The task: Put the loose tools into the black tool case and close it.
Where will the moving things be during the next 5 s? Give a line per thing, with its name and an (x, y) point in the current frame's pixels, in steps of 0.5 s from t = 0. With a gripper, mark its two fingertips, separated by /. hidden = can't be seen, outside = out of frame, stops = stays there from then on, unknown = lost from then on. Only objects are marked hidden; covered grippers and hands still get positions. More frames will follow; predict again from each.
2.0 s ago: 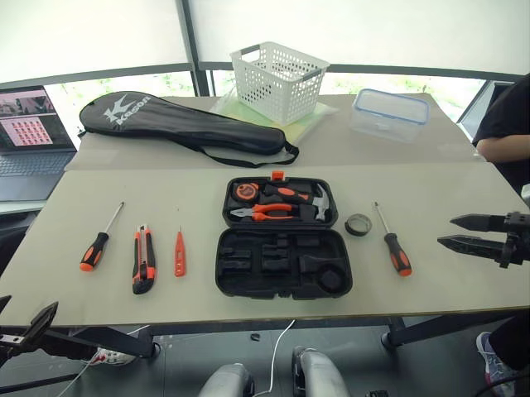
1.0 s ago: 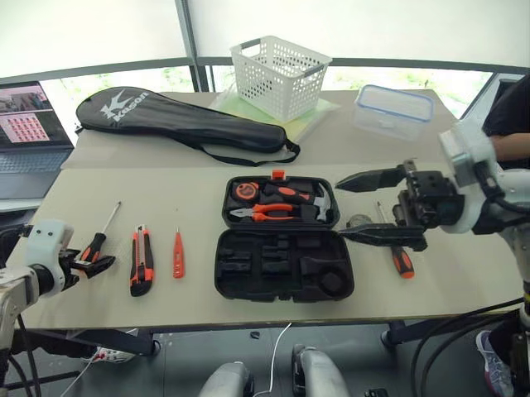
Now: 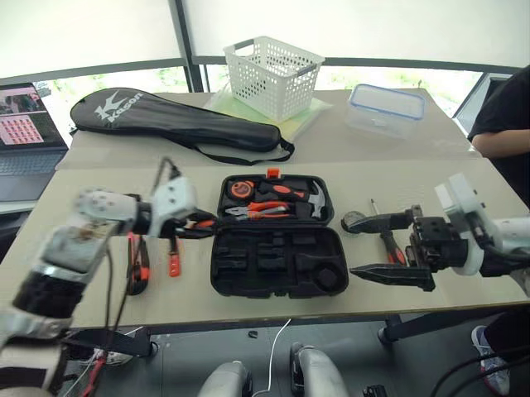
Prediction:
black and orange screwdriver: (217, 219) (265, 236) stops
black and orange screwdriver: (393, 244) (393, 244) (393, 244) (393, 244) (393, 244) (389, 241) (390, 240) (298, 225) (286, 248) (291, 246) (291, 246)
left gripper: (217, 218)/(215, 232) (246, 232)/(248, 242) (251, 228)/(252, 246) (261, 232)/(261, 239) (258, 207)/(260, 221) (248, 203)/(247, 240) (243, 201)/(246, 241) (214, 227)/(213, 268) (210, 227)/(209, 269) (211, 225)/(211, 267) (212, 223)/(212, 265)
right gripper: (345, 228)/(349, 270) (347, 228)/(344, 268) (347, 219)/(341, 261) (345, 219)/(338, 261) (378, 219)/(360, 248) (413, 255)/(381, 261) (403, 251)/(391, 255) (316, 223)/(313, 238) (304, 240)/(301, 257) (305, 233)/(301, 259) (290, 238)/(289, 248)

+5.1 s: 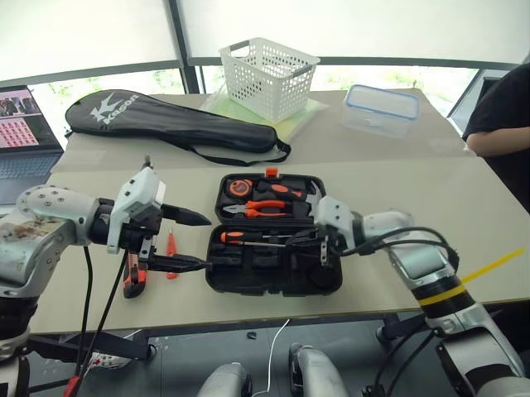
orange voltage tester pen: (172, 255) (176, 254) (178, 253) (175, 254) (172, 253) (192, 246) (235, 242) (245, 251) stops
left gripper: (212, 222)/(212, 265) (167, 249)/(185, 276) (129, 266)/(165, 275) (159, 240)/(190, 244) (169, 244)/(188, 249) (195, 240)/(198, 247) (234, 236)/(233, 247) (243, 245)/(242, 255) (248, 235)/(248, 254) (250, 222)/(249, 249) (247, 236)/(247, 250)
right gripper: (287, 240)/(287, 246) (291, 227)/(290, 247) (298, 210)/(294, 247) (292, 202)/(285, 243) (293, 208)/(286, 249) (303, 224)/(298, 266) (313, 239)/(307, 281) (313, 238)/(306, 280) stops

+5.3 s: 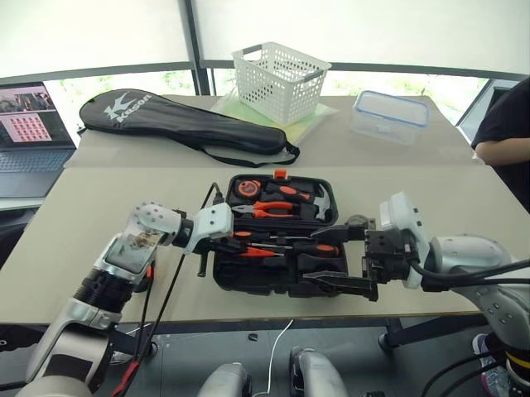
left gripper: (246, 245)/(245, 251) (253, 246)/(252, 251) (252, 249)/(251, 254) (256, 251)/(256, 258) (258, 251)/(258, 259) (257, 251)/(257, 259) (255, 247)/(254, 262) (255, 251)/(253, 262) (256, 253)/(255, 260) (257, 248)/(255, 253) (258, 248)/(256, 261)

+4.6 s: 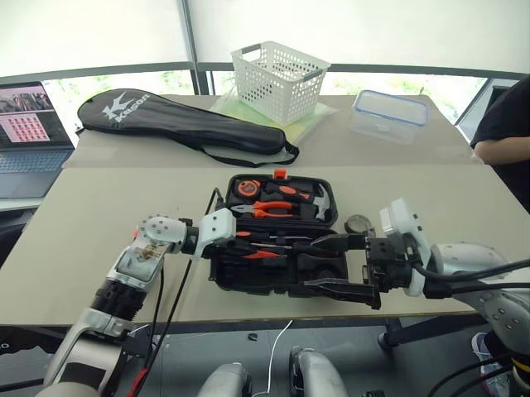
black and orange utility knife: (142, 259) (142, 259) (132, 266) (147, 256) (141, 253) (161, 236) (257, 261) (260, 272) (260, 275) (262, 275) (265, 275)
left gripper: (257, 246)/(255, 251) (258, 248)/(257, 264) (157, 232)/(182, 256) (100, 263)/(138, 265) (132, 247)/(156, 250) (157, 234)/(168, 241) (247, 248)/(244, 273) (250, 254)/(248, 276) (252, 231)/(248, 268) (251, 248)/(249, 269) (253, 255)/(251, 267)
right gripper: (311, 243)/(304, 283) (310, 240)/(303, 280) (301, 227)/(301, 269) (283, 234)/(289, 279) (279, 239)/(282, 286) (296, 244)/(297, 289) (324, 256)/(321, 300) (326, 255)/(320, 299) (320, 252)/(313, 295) stops

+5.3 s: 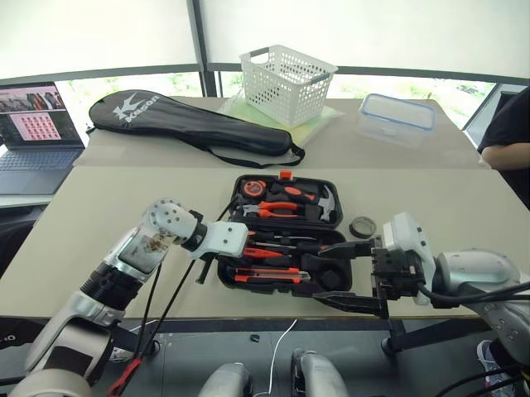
black and orange screwdriver: (263, 236) (263, 236) (263, 236) (262, 236) (261, 235) (260, 235) (260, 235) (260, 235) (259, 244) (258, 248) (258, 252)
black and orange screwdriver: (296, 246) (296, 246) (296, 246) (296, 246) (296, 246) (296, 246) (296, 246) (296, 246) (298, 253) (299, 257) (299, 260)
orange voltage tester pen: (255, 252) (253, 252) (250, 252) (249, 252) (248, 252) (248, 252) (248, 252) (248, 252) (249, 262) (250, 268) (250, 272)
black and orange utility knife: (267, 275) (265, 275) (262, 275) (261, 275) (259, 274) (258, 274) (258, 274) (258, 274) (261, 284) (263, 291) (264, 295)
roll of black tape: (363, 227) (360, 226) (357, 224) (350, 235) (339, 254) (329, 265) (323, 274) (323, 277) (329, 282) (332, 285) (333, 287)
black tool case: (285, 236) (282, 236) (279, 236) (278, 236) (277, 235) (277, 235) (277, 235) (277, 235) (278, 242) (279, 246) (279, 249)
left gripper: (254, 260)/(253, 266) (252, 243)/(252, 264) (250, 222)/(252, 261) (256, 225)/(256, 270) (265, 236)/(261, 283) (272, 238)/(267, 287) (263, 231)/(259, 271) (215, 234)/(214, 245) (210, 257)/(210, 264) (215, 248)/(215, 255) (218, 231)/(218, 237)
right gripper: (318, 252)/(312, 295) (335, 236)/(325, 272) (357, 217)/(342, 242) (348, 231)/(336, 252) (336, 255)/(326, 271) (323, 269)/(316, 283) (324, 241)/(325, 275) (341, 242)/(342, 252) (343, 250)/(344, 255) (337, 238)/(338, 244) (330, 222)/(330, 228)

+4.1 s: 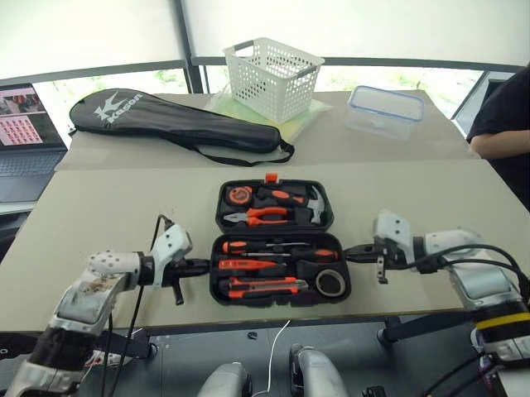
black and orange screwdriver: (258, 246) (258, 249) (258, 253) (258, 256) (258, 234) (258, 222) hidden hidden hidden hidden hidden
black and orange screwdriver: (299, 255) (299, 258) (300, 261) (300, 263) (298, 240) (296, 226) hidden hidden hidden hidden hidden
orange voltage tester pen: (249, 265) (250, 269) (250, 273) (251, 276) (251, 253) (252, 239) hidden hidden hidden hidden hidden
black and orange utility knife: (262, 287) (263, 291) (265, 296) (266, 299) (265, 273) (265, 257) hidden hidden hidden hidden hidden
roll of black tape: (330, 284) (332, 286) (333, 288) (335, 289) (330, 263) (327, 247) hidden hidden hidden hidden hidden
black tool case: (278, 243) (279, 246) (279, 250) (281, 252) (278, 223) (279, 211) (284, 230) (287, 243) (287, 246) (289, 248) (290, 249)
left gripper: (212, 262)/(212, 270) (216, 245)/(216, 252) (219, 228)/(219, 234) (219, 213)/(219, 218) (215, 192)/(215, 198) (208, 186)/(209, 193) (185, 198)/(187, 206) (212, 201)/(213, 206) (234, 234)/(233, 239) (269, 225)/(268, 230) (283, 231)/(282, 237)
right gripper: (343, 251)/(344, 257) (335, 235)/(336, 241) (328, 219)/(328, 225) (325, 205)/(325, 211) (329, 182)/(330, 188) (337, 183)/(338, 189) (349, 243)/(350, 248) (343, 284)/(344, 288) (333, 256)/(334, 261) (339, 236)/(340, 240) (338, 254)/(338, 258)

